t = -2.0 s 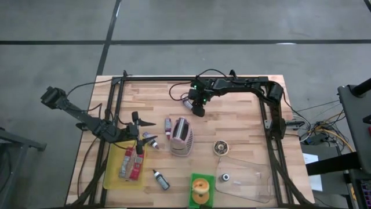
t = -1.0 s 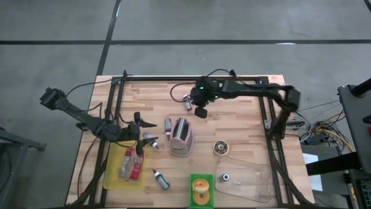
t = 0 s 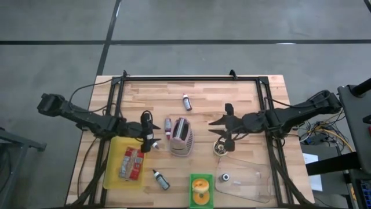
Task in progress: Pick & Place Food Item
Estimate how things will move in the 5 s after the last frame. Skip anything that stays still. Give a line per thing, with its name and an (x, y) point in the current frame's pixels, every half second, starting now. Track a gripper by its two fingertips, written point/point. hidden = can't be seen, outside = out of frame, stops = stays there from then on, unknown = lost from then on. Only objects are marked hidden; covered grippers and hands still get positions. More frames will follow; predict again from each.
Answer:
purple food coloring bottle: (151, 140) (151, 140) hidden hidden hidden hidden hidden hidden (153, 123) (168, 118) (182, 113)
robot's left gripper: (161, 129)/(161, 139) (159, 128)/(157, 138) (153, 136)/(151, 146) (150, 137)/(148, 147) (152, 138)/(149, 147) (152, 141)/(150, 147) (151, 137)/(150, 142) (152, 132)/(151, 137) (158, 121)/(157, 126) (173, 117)/(173, 123) (183, 109)/(182, 114)
robot's right gripper: (208, 131)/(209, 126) (216, 150)/(214, 140) (222, 159)/(219, 148) (222, 159)/(219, 148) (221, 158)/(219, 148) (221, 158)/(219, 148) (221, 158)/(219, 148) (221, 158)/(219, 148) (219, 155)/(218, 144) (216, 145)/(216, 134) (214, 137)/(216, 126)

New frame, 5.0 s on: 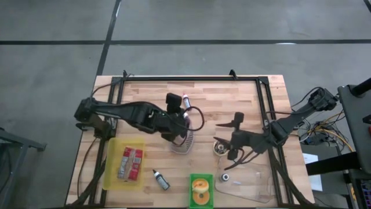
purple food coloring bottle: (182, 113) (185, 114) (187, 116) (188, 116) (189, 116) (189, 116) (189, 116) (188, 116) (188, 116) (188, 115) (187, 113)
robot's left gripper: (183, 109)/(182, 114) (187, 109)/(186, 115) (189, 111)/(187, 116) (190, 113)/(188, 118) (191, 112)/(189, 118) (191, 113)/(190, 118) (191, 112)/(189, 118) (191, 113)/(189, 119) (191, 113)/(189, 118) (191, 113)/(189, 119) (187, 110)/(183, 121)
robot's right gripper: (214, 137)/(216, 126) (203, 134)/(206, 123) (194, 128)/(197, 117) (193, 125)/(197, 115) (191, 126)/(195, 116) (190, 126)/(194, 116) (186, 125)/(189, 116) (188, 123)/(190, 118) stops

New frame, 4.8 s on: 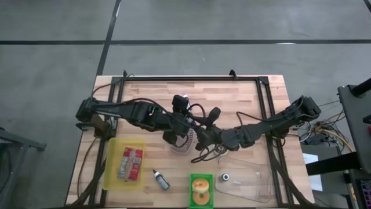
purple food coloring bottle: (188, 114) (187, 110) (199, 121) (212, 133) (222, 142) hidden hidden hidden hidden hidden hidden
robot's left gripper: (190, 111)/(187, 122) (178, 101)/(175, 113) (162, 108)/(161, 121) (161, 119)/(162, 131) stops
robot's right gripper: (189, 122)/(190, 118) (190, 120)/(192, 116) (200, 122)/(202, 118) (215, 135)/(217, 131) (228, 149)/(229, 144) (235, 171)/(236, 166) (240, 177)/(241, 173) (237, 180)/(238, 176) (235, 188)/(235, 183) (232, 189)/(233, 184) (230, 190)/(231, 186)

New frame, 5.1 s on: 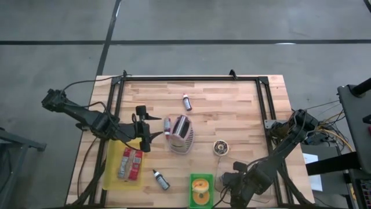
robot's left gripper: (162, 119)/(163, 131) (162, 119)/(163, 131) (162, 119)/(163, 131) (162, 119)/(163, 131) (157, 116)/(159, 128) (156, 135)/(154, 147) (155, 159)/(149, 170) (158, 170)/(151, 180) (160, 172)/(153, 182) (160, 172)/(154, 182) (160, 173)/(156, 179)
robot's right gripper: (230, 190)/(231, 186) (231, 190)/(231, 185) (230, 192)/(231, 183) (228, 193)/(229, 183) (223, 182)/(225, 172) (215, 167)/(217, 157) stops

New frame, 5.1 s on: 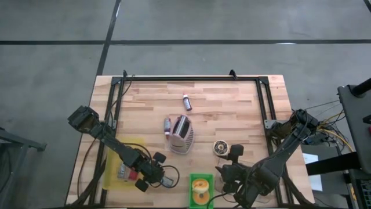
black-capped food coloring bottle: (164, 180) (164, 177) (166, 171) (171, 163) (176, 155) (179, 155) (181, 156) (182, 157) (182, 157) (183, 157) (187, 156)
robot's left gripper: (160, 173)/(157, 178) (158, 171)/(156, 175) (161, 162)/(158, 166) (166, 154)/(164, 158) (172, 147)/(170, 151) (174, 147)/(172, 151) (176, 149)/(174, 152) (178, 149)/(176, 153) (179, 150)/(177, 154) (179, 150)/(177, 153) (178, 146)/(175, 155)
robot's right gripper: (216, 166)/(218, 156) (216, 166)/(218, 156) (216, 168)/(218, 158) (213, 168)/(215, 158) (203, 165)/(205, 156) (196, 166)/(199, 158) (193, 165)/(196, 158) (189, 167)/(192, 159) (188, 163)/(190, 156) (188, 161)/(190, 157) (191, 158)/(193, 154)

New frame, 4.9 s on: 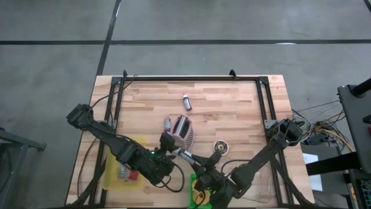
black-capped food coloring bottle: (185, 156) (194, 156) (195, 162) (198, 169) (201, 176) (201, 177) (199, 173) (198, 171) stops
robot's left gripper: (179, 146)/(176, 155) (175, 147)/(173, 157) (169, 145)/(169, 156) (170, 151)/(168, 161) (161, 161)/(160, 173) (176, 152)/(174, 165) (188, 160)/(186, 173) (187, 170)/(184, 181) (191, 170)/(187, 181) (201, 172)/(198, 182) (201, 173)/(199, 179)
robot's right gripper: (190, 159)/(192, 155) (198, 159)/(201, 156) (197, 169)/(199, 164) (191, 202)/(190, 193) (210, 188)/(211, 179) (204, 179)/(205, 171) (202, 175)/(204, 167) (202, 174)/(203, 166) stops

